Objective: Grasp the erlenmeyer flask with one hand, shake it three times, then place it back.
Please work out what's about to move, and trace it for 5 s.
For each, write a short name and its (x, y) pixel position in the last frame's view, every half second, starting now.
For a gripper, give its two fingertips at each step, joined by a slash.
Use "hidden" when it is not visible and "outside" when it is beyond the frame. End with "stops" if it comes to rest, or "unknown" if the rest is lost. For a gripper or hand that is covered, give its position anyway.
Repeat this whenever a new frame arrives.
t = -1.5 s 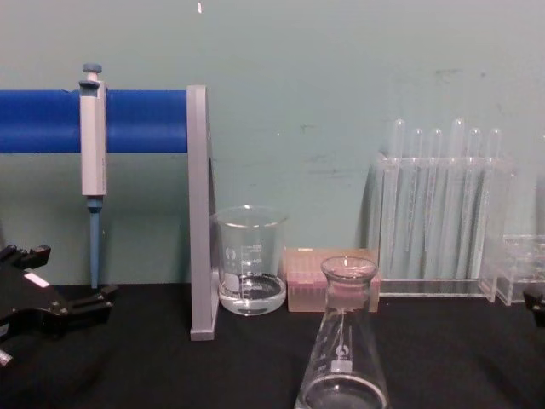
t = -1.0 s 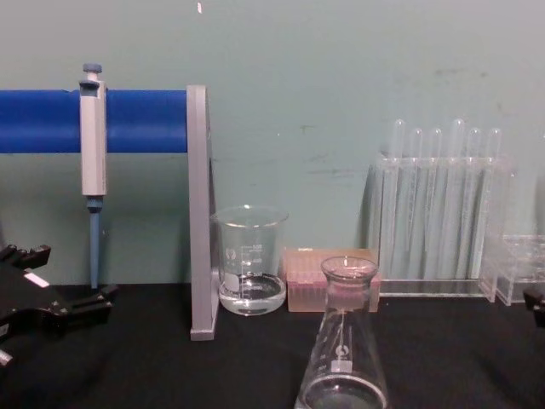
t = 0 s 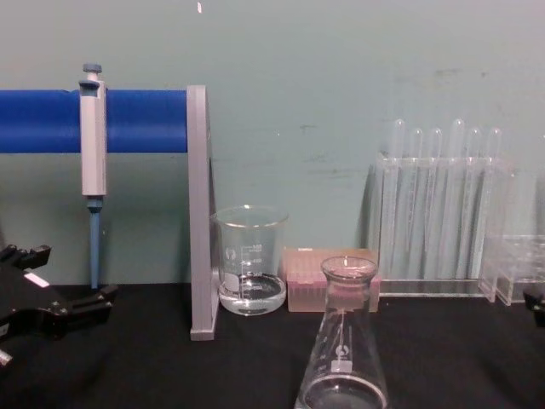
robot's right gripper: (532, 294)/outside (533, 289)/outside (494, 311)/outside (450, 330)/(496, 290) (418, 339)/(463, 298) (381, 340)/(426, 298) (342, 325)/(389, 285) (315, 312)/(363, 273) (303, 307)/(352, 270) (299, 308)/(348, 271) (305, 306)/(354, 269)

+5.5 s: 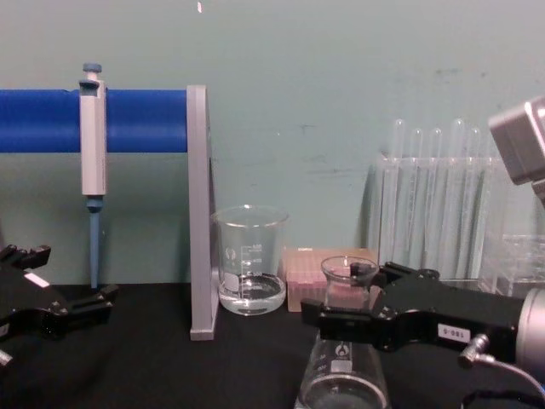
glass erlenmeyer flask: (344, 348) (345, 346) (347, 341) (356, 307) (367, 260) (376, 219) (383, 200) (381, 210) (358, 228) (316, 251) (291, 264)
robot's right gripper: (304, 306)/(354, 269) (313, 297)/(343, 276) (318, 290)/(341, 274) (329, 247)/(353, 233) (341, 198)/(367, 186) (352, 155)/(378, 145) (358, 134)/(385, 125) (359, 145)/(387, 135) (332, 161)/(360, 151) (285, 178)/(312, 166) (253, 190)/(280, 176)

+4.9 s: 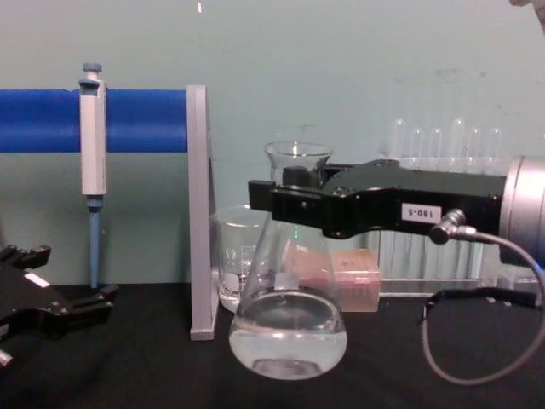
glass erlenmeyer flask: (290, 264) (291, 264) (336, 243) (390, 229) (422, 225) (424, 228) (380, 241) (332, 257) (285, 273) (295, 268) (359, 238)
robot's right gripper: (257, 188)/(284, 175) (256, 190)/(282, 176) (302, 177)/(328, 165) (362, 167)/(388, 156) (401, 165)/(428, 155) (404, 166)/(431, 156) (354, 177)/(381, 167) (295, 188)/(321, 175) (249, 202)/(276, 187) (259, 198)/(285, 183) (326, 174)/(352, 162)

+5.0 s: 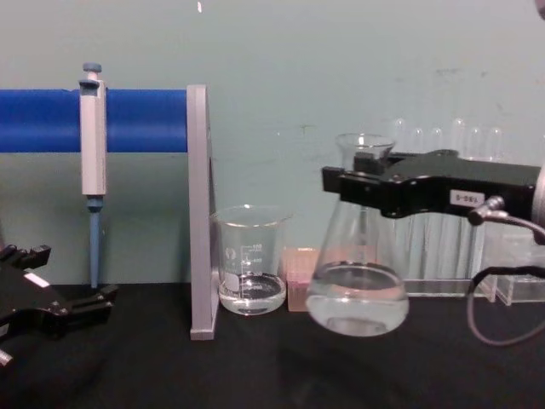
glass erlenmeyer flask: (359, 238) (401, 229) (427, 223) (416, 224) (381, 232) (358, 242) (350, 253) (348, 276) (348, 295) (348, 311) (349, 327)
robot's right gripper: (326, 174)/(352, 162) (384, 163)/(410, 153) (410, 161)/(436, 151) (393, 162)/(420, 152) (353, 168)/(380, 157) (328, 175)/(354, 164) (321, 184)/(347, 173) (318, 209)/(343, 197) (317, 238)/(341, 224) (318, 258)/(342, 244) (317, 268)/(341, 254)

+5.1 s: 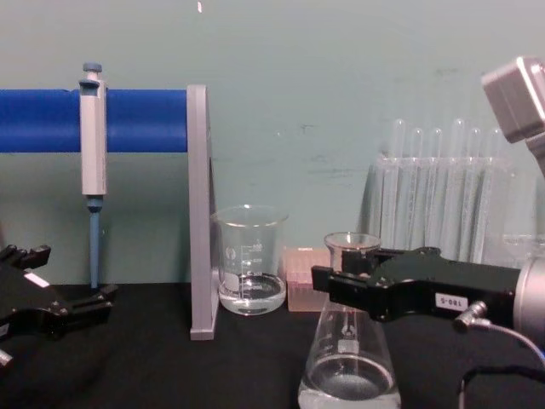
glass erlenmeyer flask: (350, 330) (352, 336) (354, 341) (354, 344) (354, 343) (354, 343) (352, 345) stops
robot's right gripper: (318, 271)/(342, 257) (320, 278)/(344, 264) (321, 283)/(345, 269) (321, 288)/(345, 274) (321, 287)/(345, 272) (320, 285)/(344, 271) (320, 289)/(344, 275) (317, 290)/(345, 274) (306, 298)/(357, 268) (322, 299)/(373, 268) (366, 306)/(415, 272)

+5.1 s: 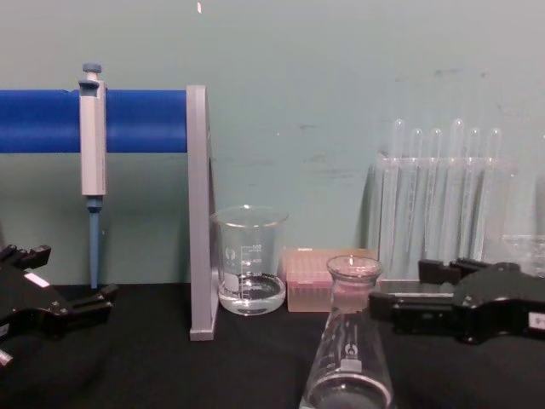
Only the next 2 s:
robot's right gripper: (373, 301)/(422, 268) (402, 274)/(453, 245) (425, 260)/(484, 239) (429, 274)/(490, 254) (429, 275)/(490, 254)

